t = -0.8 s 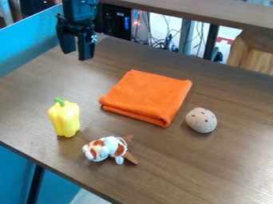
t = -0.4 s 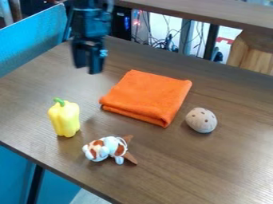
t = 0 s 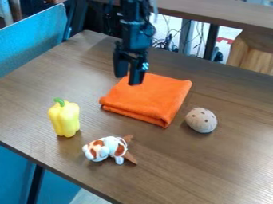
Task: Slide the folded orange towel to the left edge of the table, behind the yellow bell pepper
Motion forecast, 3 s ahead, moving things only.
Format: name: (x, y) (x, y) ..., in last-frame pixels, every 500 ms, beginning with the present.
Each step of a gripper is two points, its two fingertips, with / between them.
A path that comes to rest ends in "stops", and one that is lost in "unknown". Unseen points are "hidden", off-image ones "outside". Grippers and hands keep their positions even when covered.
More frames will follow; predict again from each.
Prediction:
folded orange towel: (146, 97) (146, 97) (135, 96) (107, 93) (80, 89) (46, 89) (33, 89)
black robot gripper: (121, 76)/(135, 84) (131, 89)/(147, 99) (127, 95)/(143, 106) (100, 90)/(115, 102) (74, 86)/(86, 97) (40, 81)/(52, 89) (55, 71)/(66, 81)

